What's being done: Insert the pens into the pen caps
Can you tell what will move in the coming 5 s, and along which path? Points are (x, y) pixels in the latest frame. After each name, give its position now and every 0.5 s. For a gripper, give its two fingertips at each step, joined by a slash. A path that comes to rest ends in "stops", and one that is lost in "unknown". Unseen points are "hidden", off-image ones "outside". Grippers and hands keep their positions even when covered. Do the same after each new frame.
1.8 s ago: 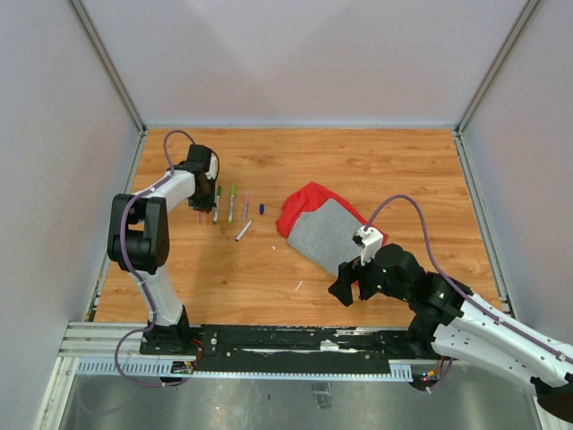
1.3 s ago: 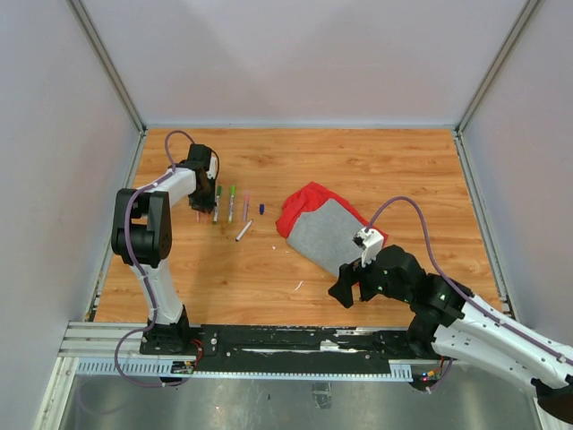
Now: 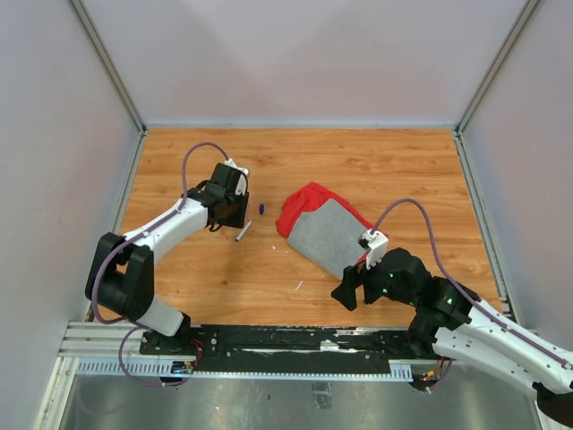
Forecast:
white pen: (244, 230) (244, 230) (251, 234) (264, 242) (276, 249) (292, 271) (294, 271) (294, 271) (294, 271) hidden (261, 242)
robot's left gripper: (235, 222)/(243, 223) (238, 229)/(246, 230) (239, 231)/(244, 231) (252, 240)/(253, 240) (275, 250)/(276, 250) (292, 274)/(294, 275) (294, 272)/(295, 273) (295, 273)/(296, 274) (292, 273)/(297, 276) (292, 276)/(293, 276) (260, 240)/(261, 240)
robot's right gripper: (332, 292)/(355, 277) (331, 293)/(354, 279) (331, 293)/(353, 279) (330, 292)/(353, 278) (330, 269)/(356, 260) (312, 263)/(333, 258) (298, 262)/(311, 259) (293, 262)/(298, 261) (287, 263)/(288, 263) (285, 264)/(293, 263) (287, 234)/(310, 230)

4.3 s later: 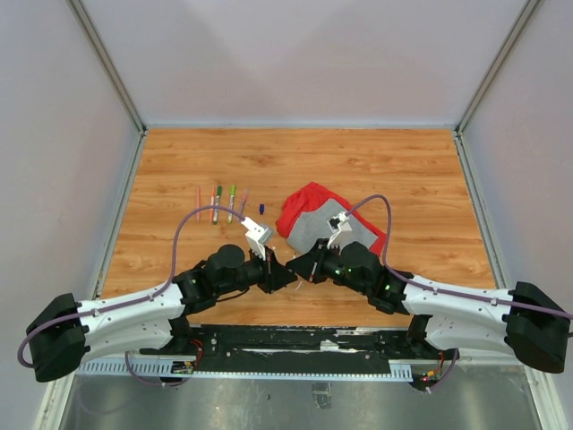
white pen: hidden (269, 244) (247, 237) (228, 232) stops
robot's left gripper: (296, 275)/(296, 276) (275, 253)/(275, 253) (244, 233)/(245, 233) (236, 234)/(237, 235) stops
robot's right gripper: (287, 264)/(288, 264) (289, 245)/(309, 241) (268, 221)/(286, 218) (249, 217)/(264, 213) (256, 210)/(268, 208) (260, 209)/(264, 208) (264, 228)/(267, 226) (294, 279)/(297, 276) (309, 296)/(312, 294) (310, 300)/(315, 297) (310, 300)/(312, 299)

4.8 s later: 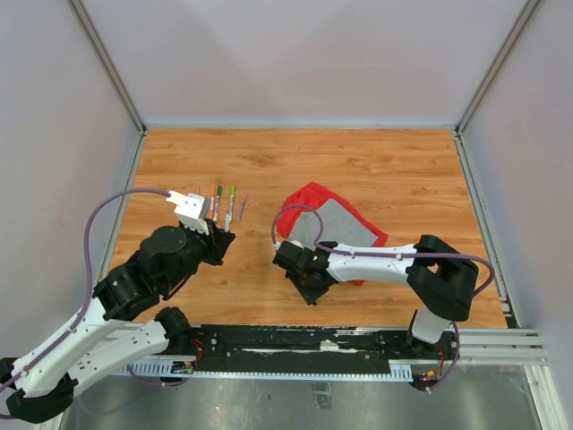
white pen: (227, 229) (235, 230) (253, 230) (271, 230) (286, 228) (301, 238) (305, 242) stops
blue pen cap: hidden hidden (310, 248) (313, 235) (329, 212) (333, 210) (321, 210) (315, 215) (313, 218) stops
robot's left gripper: (232, 233)/(233, 233) (236, 233)/(237, 234) (260, 234)/(261, 235) (277, 236)/(278, 236) (293, 227)/(293, 228) (307, 242)/(308, 242) (312, 246)/(312, 247) stops
robot's right gripper: (309, 301)/(313, 298) (315, 296)/(317, 294) (307, 254)/(310, 252) (309, 237)/(312, 235) (328, 209)/(331, 208) (332, 211)/(334, 210) (316, 211)/(318, 209) (312, 216)/(314, 215) (311, 220)/(312, 218) stops

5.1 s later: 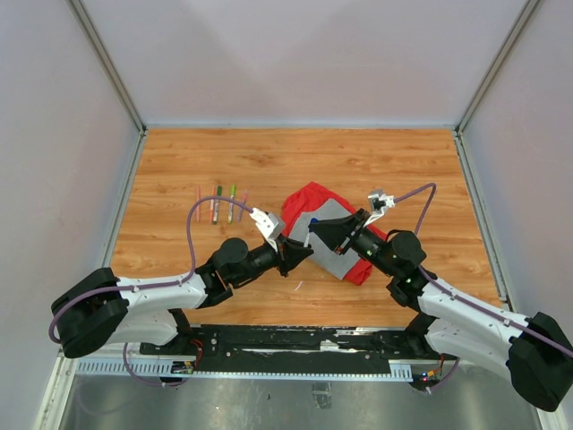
white pen: (306, 243) (305, 244) (305, 247) (305, 248) (306, 247) (306, 245) (306, 245) (306, 246) (303, 255) (296, 270) (287, 282)
blue pen cap: (313, 222) (311, 226) (310, 230) (310, 234) (310, 233) (311, 231) hidden hidden hidden hidden hidden
robot's left gripper: (312, 248)/(313, 249) (312, 248)/(312, 249) (311, 252)/(312, 253) (310, 255)/(310, 256) (310, 258)/(311, 258) (312, 250)/(313, 251) (313, 250)/(313, 251) (312, 250)/(313, 251) (308, 258)/(309, 258) (299, 276)/(299, 277) (291, 285)/(291, 286)
robot's right gripper: (311, 224)/(312, 222) (308, 226)/(310, 225) (307, 232)/(309, 231) (306, 237)/(308, 236) (307, 243)/(310, 241) (318, 246)/(332, 239) (305, 225)/(321, 219) (303, 226)/(307, 224) (302, 236)/(304, 235) (294, 257)/(296, 257) (284, 268)/(286, 267)

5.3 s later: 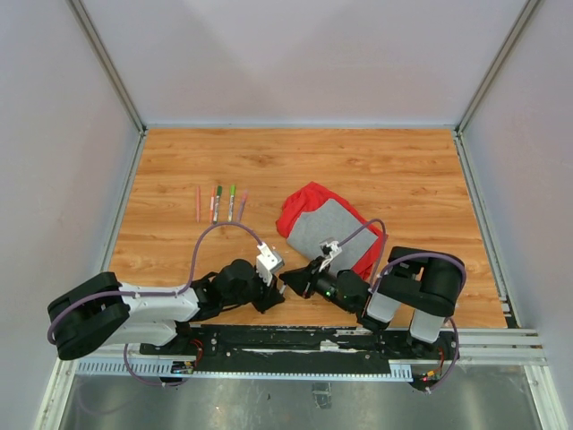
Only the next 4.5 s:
white pen: (283, 289) (294, 273) (302, 244) (303, 227) hidden (256, 218) (254, 210) stops
blue pen cap: hidden (301, 254) (304, 231) (305, 214) hidden hidden hidden hidden hidden (257, 197)
robot's left gripper: (285, 294)/(285, 295) (294, 286)/(294, 287) (312, 247)/(312, 248) (309, 234)/(309, 234) (281, 231)/(282, 231) (258, 222)/(259, 222) (254, 213)/(255, 213) (249, 213)/(256, 215) (245, 208)/(257, 210) (206, 196)/(238, 199)
robot's right gripper: (281, 278)/(283, 277) (285, 270)/(288, 268) (315, 262)/(330, 252) (347, 269)/(377, 258) (352, 261)/(384, 253) (347, 275)/(374, 267) (345, 277)/(373, 271) (345, 279)/(373, 273) (345, 271)/(374, 267) (358, 253)/(388, 243)

